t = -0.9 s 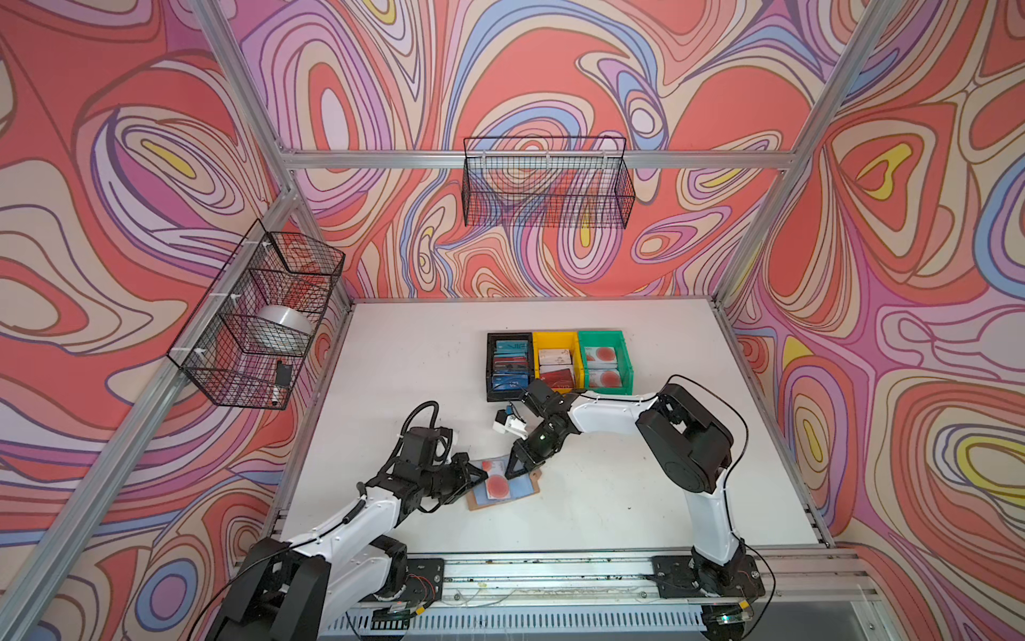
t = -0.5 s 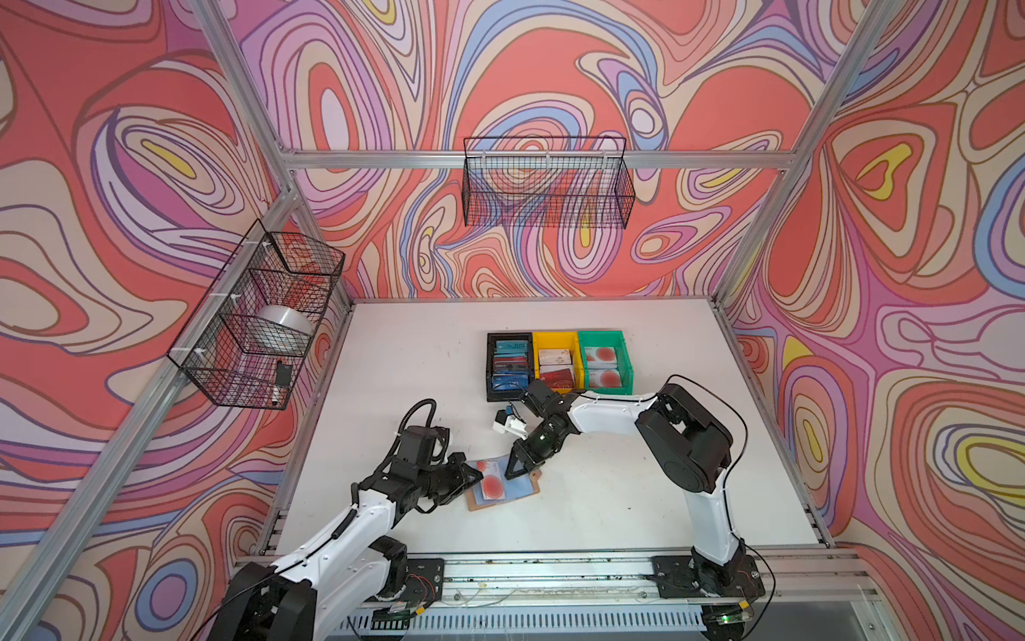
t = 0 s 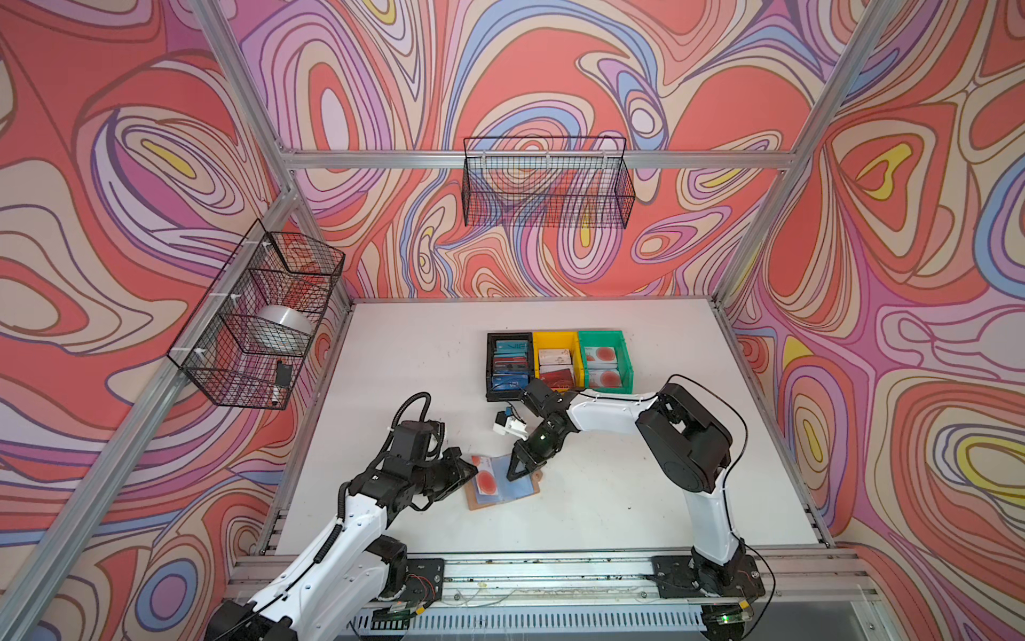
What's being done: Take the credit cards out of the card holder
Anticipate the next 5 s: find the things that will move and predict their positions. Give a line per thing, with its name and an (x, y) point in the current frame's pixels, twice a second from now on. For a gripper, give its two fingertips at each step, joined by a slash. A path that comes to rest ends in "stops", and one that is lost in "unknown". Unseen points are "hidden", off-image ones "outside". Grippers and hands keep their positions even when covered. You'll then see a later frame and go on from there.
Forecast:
white card with red circles: (484, 476) (496, 451) (506, 431) (506, 428) (506, 425) (507, 425) (509, 426) (513, 425) (534, 410) (576, 373) (605, 363)
robot's left gripper: (476, 471)/(476, 471) (485, 450)/(485, 450) (498, 427)/(498, 427) (495, 427)/(495, 427) (497, 424)/(497, 424) (498, 424)/(498, 424) (500, 424)/(500, 424) (498, 429)/(499, 429) (486, 437)/(491, 434) stops
robot's right gripper: (509, 479)/(511, 478) (520, 446)/(523, 445) (522, 427)/(524, 427) (520, 424)/(522, 425) (519, 423)/(520, 424) (519, 422)/(519, 423) (519, 422)/(519, 423) (521, 425)/(521, 425) (542, 412)/(542, 412) (584, 368)/(584, 368) (622, 361)/(622, 361)

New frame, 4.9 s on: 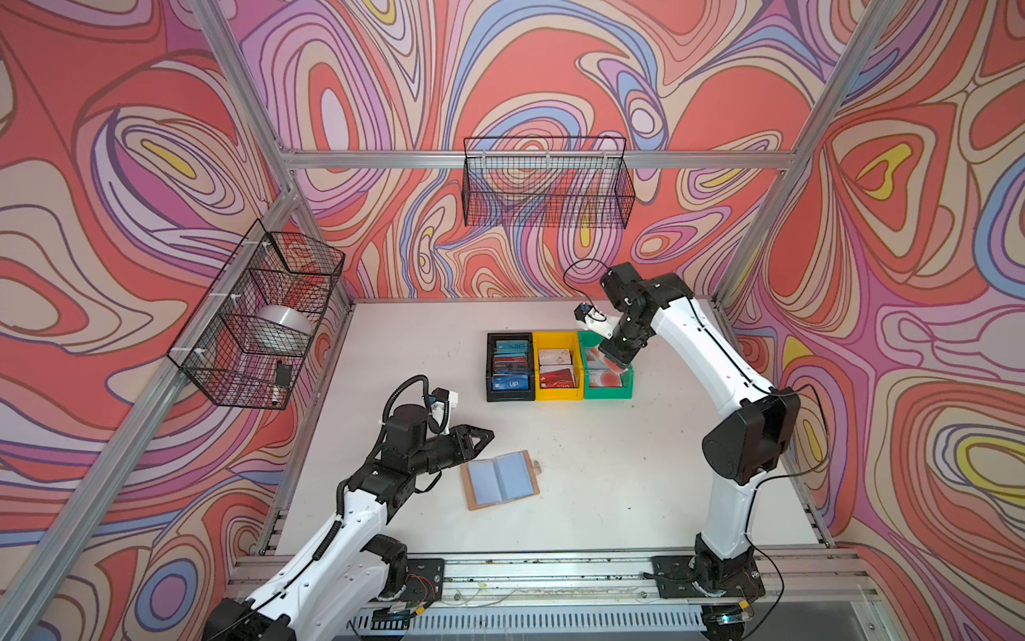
robot's left gripper: (487, 437)/(493, 435) (490, 443)/(495, 440) (492, 443)/(497, 440) (493, 443)/(498, 440) (493, 442)/(497, 440) (493, 442)/(497, 440) (492, 442)/(497, 439) (486, 443)/(493, 439) (439, 402)/(469, 394) (393, 409)/(433, 401) (384, 400)/(422, 395)
robot's right gripper: (615, 358)/(615, 358) (626, 366)/(626, 366) (621, 366)/(621, 366) (609, 376)/(609, 376) (606, 383)/(606, 382) (603, 376)/(604, 371) (603, 372)/(605, 364) (602, 368)/(608, 360) (634, 370)/(670, 356) (632, 386)/(668, 380) (637, 377)/(673, 375)

